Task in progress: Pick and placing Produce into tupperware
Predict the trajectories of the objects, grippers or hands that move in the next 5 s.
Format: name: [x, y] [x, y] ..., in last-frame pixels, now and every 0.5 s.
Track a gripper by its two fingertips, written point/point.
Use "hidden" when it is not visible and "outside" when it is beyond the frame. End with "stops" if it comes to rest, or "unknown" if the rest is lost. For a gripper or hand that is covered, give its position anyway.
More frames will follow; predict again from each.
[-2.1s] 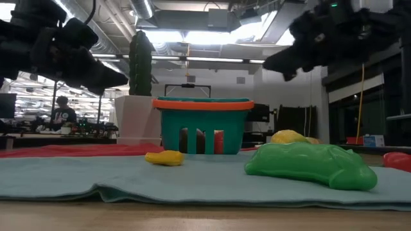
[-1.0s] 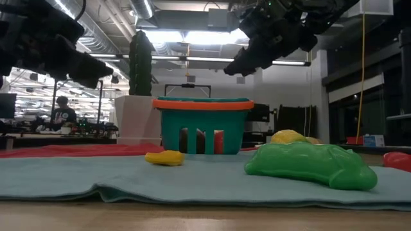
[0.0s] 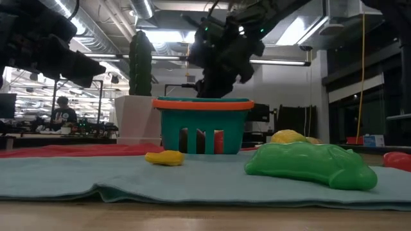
robot's left gripper: [104, 70]/[98, 67] [103, 70]/[99, 68] [102, 70]/[100, 69] [101, 71]/[100, 70] [101, 71]/[99, 70] [103, 72]/[98, 69] [106, 74]/[101, 71] [113, 79]/[109, 75] stops
robot's right gripper: [196, 111]/[194, 112] [196, 115]/[193, 116] [196, 115]/[193, 117] [199, 110]/[197, 112] [217, 58]/[213, 65] [247, 72]/[244, 77] [295, 89]/[290, 95] [304, 100]/[298, 105] [314, 101]/[301, 111] [308, 110]/[298, 115] [321, 141]/[305, 142]

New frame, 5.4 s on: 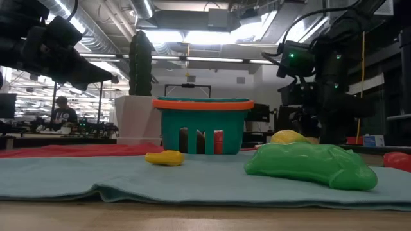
tan toy potato: [309, 144] [309, 144] [309, 144] [306, 121] [301, 85] [297, 58] [294, 53] [277, 53] [257, 53] [228, 52] [222, 57]
robot's right gripper: [321, 160]/[305, 159] [317, 161]/[304, 160] [314, 161]/[306, 160] [310, 145]/[303, 146] [299, 92]/[293, 96] [295, 57]/[286, 65] [290, 58]/[284, 66] [282, 61]/[277, 68] [250, 53]/[247, 59] [217, 55]/[215, 61] [220, 63]/[216, 69]

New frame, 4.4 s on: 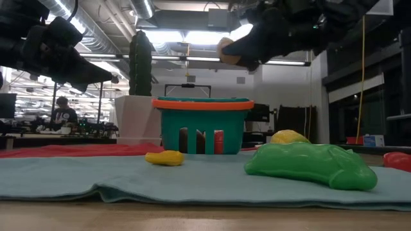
tan toy potato: [229, 51] [223, 56] [220, 59] [217, 70] hidden hidden hidden hidden hidden hidden hidden
robot's right gripper: [223, 53]/[220, 60] [217, 60]/[214, 66] [221, 71]/[217, 76] [217, 85]/[213, 90] [214, 123]/[210, 125] [216, 123]/[210, 125] [220, 89]/[215, 95] [247, 68]/[241, 77] [286, 86]/[278, 97] [297, 81]/[288, 93] [318, 65]/[306, 77]

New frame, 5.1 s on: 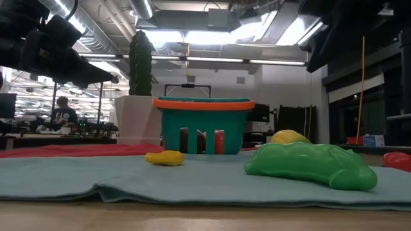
red toy chili pepper: [399, 162] [399, 162] [399, 162] [399, 162] [399, 162] [399, 162] [399, 162] [400, 162] [383, 122] [337, 81] [305, 71]
robot's right gripper: [325, 61]/[311, 73] [355, 57]/[335, 73] [389, 72]/[363, 87] outside/[385, 129] outside/[386, 152] outside/[391, 174] outside/[387, 174] [408, 182]/[395, 177] [394, 140]/[384, 139] [330, 72]/[325, 76] [297, 72]/[294, 76]

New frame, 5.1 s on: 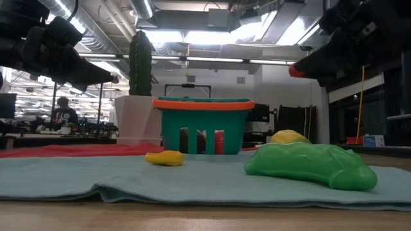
red toy chili pepper: [300, 70] [295, 55] [280, 58] [244, 60] [231, 59] [223, 57] [217, 59] [211, 75] [205, 91] [201, 102] [200, 105]
robot's right gripper: [295, 71]/[291, 75] [289, 54]/[286, 58] [276, 67]/[276, 71] [238, 60]/[237, 64] [209, 55]/[207, 58] [212, 69]/[210, 72] [214, 56]/[212, 59] [202, 90]/[200, 91] [200, 101]/[198, 102] [200, 99]/[197, 101] [221, 59]/[218, 64]

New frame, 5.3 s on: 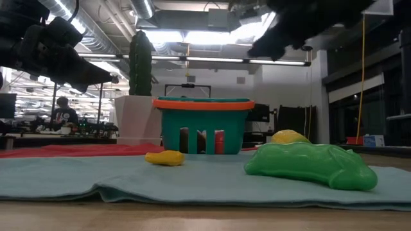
robot's right gripper: [253, 50]/[249, 56] [329, 44]/[316, 54] [402, 84]/[382, 95] outside outside outside outside outside outside outside outside

